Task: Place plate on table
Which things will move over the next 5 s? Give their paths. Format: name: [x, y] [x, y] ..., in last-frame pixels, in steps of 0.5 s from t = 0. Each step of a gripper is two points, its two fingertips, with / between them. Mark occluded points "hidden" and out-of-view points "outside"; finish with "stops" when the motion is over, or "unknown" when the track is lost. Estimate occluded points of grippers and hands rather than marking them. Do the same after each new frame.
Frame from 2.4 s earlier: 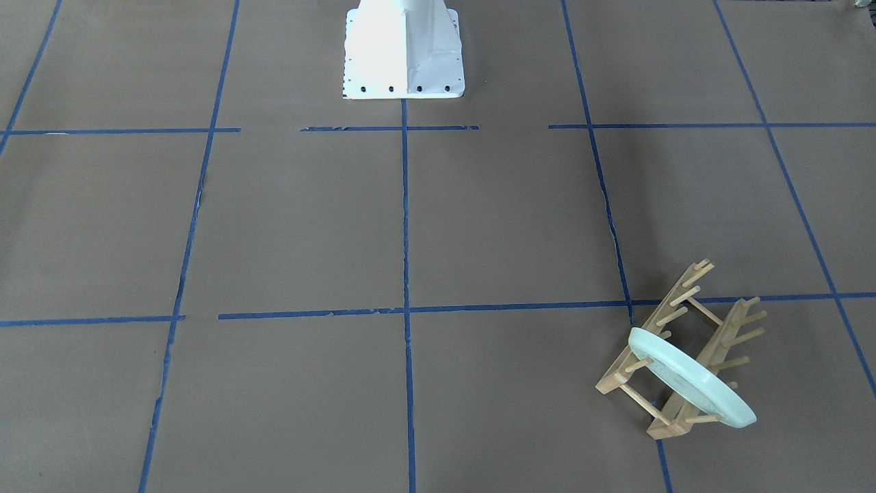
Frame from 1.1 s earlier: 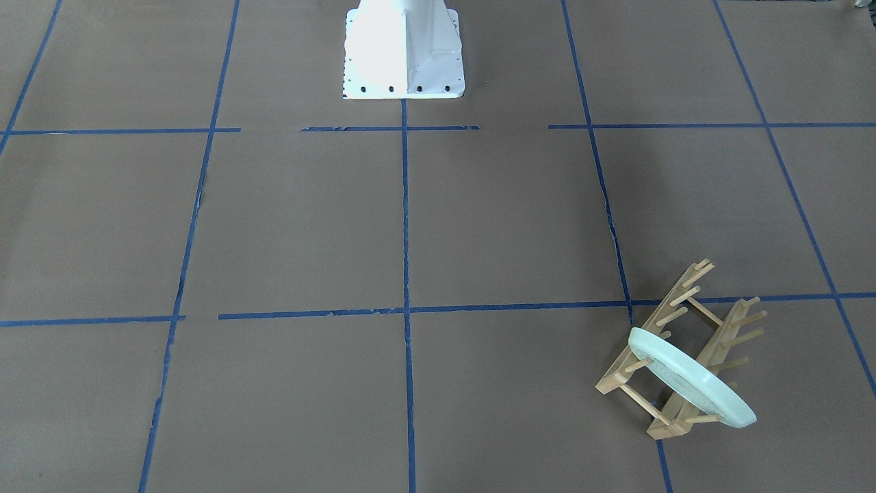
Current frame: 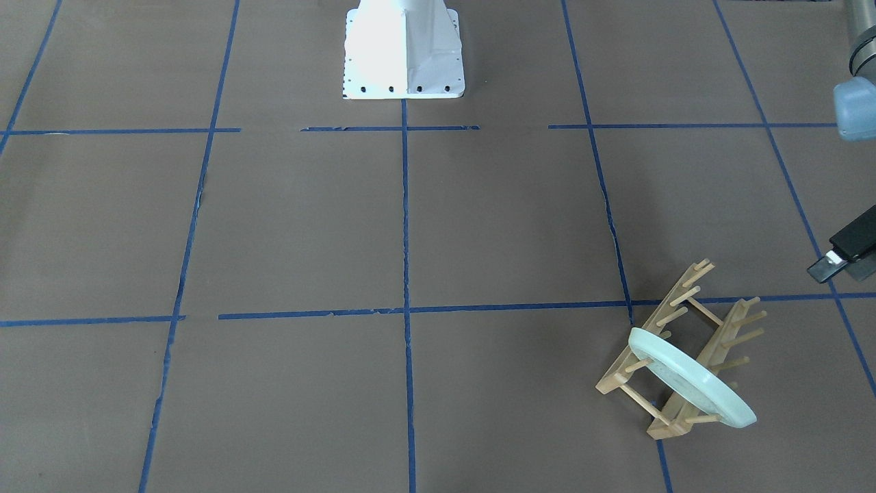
light blue plate: [693, 377] [693, 377] [693, 377] [692, 377] [688, 377] [684, 377] [666, 366] [623, 339] [580, 311] [560, 283] [550, 253]
robot's left gripper: [853, 274]/[818, 275] [771, 303]/[766, 315] [745, 341]/[767, 366] [724, 370]/[749, 400] [709, 381]/[727, 405] [707, 388]/[718, 404] [712, 386]/[712, 387] [726, 356]/[727, 357] [608, 329]/[608, 330] [517, 302]/[516, 303] [508, 261]/[507, 262]

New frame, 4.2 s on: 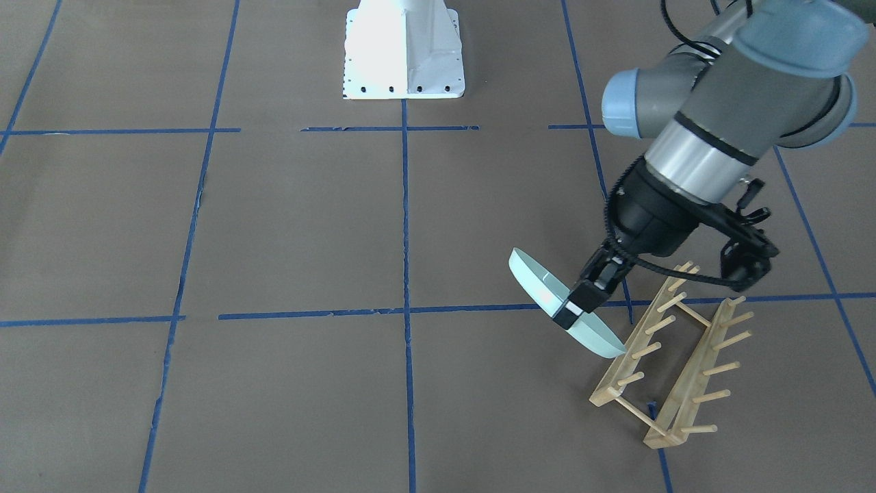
light blue plate: [567, 303] [557, 274] [547, 244] [538, 223] [528, 220] [520, 216] stops
robot's left gripper: [564, 321]/[563, 322] [508, 290]/[507, 291] [507, 253]/[506, 254] [486, 233]/[485, 233] [477, 226]/[474, 227] [502, 226]/[466, 235] [629, 237]/[569, 236] [870, 244]/[800, 228] outside outside outside

